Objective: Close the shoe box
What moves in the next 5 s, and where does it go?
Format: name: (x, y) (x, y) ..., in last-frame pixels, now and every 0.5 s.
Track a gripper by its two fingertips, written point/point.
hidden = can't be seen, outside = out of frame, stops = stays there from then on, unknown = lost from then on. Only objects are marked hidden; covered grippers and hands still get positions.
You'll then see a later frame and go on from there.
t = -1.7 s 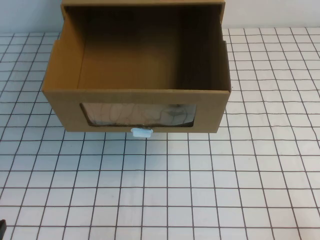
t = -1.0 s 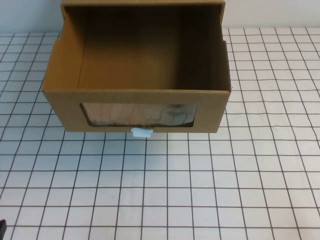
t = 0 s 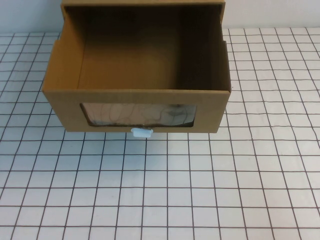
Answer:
brown cardboard shoe box drawer: (138, 70) (138, 70) (138, 70) (138, 70) (138, 70) (138, 70) (138, 70) (138, 70) (138, 70) (141, 63) (144, 51)
robot's right gripper: outside outside outside outside outside (317, 49)/(317, 49) (151, 152)/(151, 152) (100, 225)/(100, 225) (113, 174)/(113, 174) (101, 128)/(101, 128) (116, 85)/(116, 85)

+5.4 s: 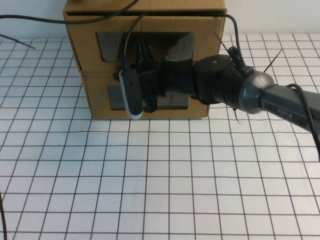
brown cardboard shoe box drawer: (145, 43) (143, 41) (143, 38) (144, 40) (143, 37) (142, 34) stops
robot's right gripper: (119, 75)/(119, 75) (114, 74)/(114, 74) (114, 74)/(114, 74) (129, 37)/(129, 37) (134, 59)/(134, 59) outside outside outside (317, 111)/(317, 111) outside outside

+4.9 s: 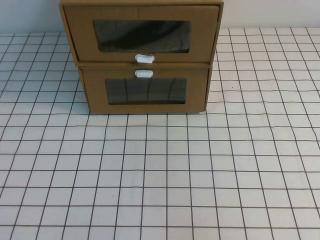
robot's left gripper: outside outside outside (14, 218)/(14, 218) stops

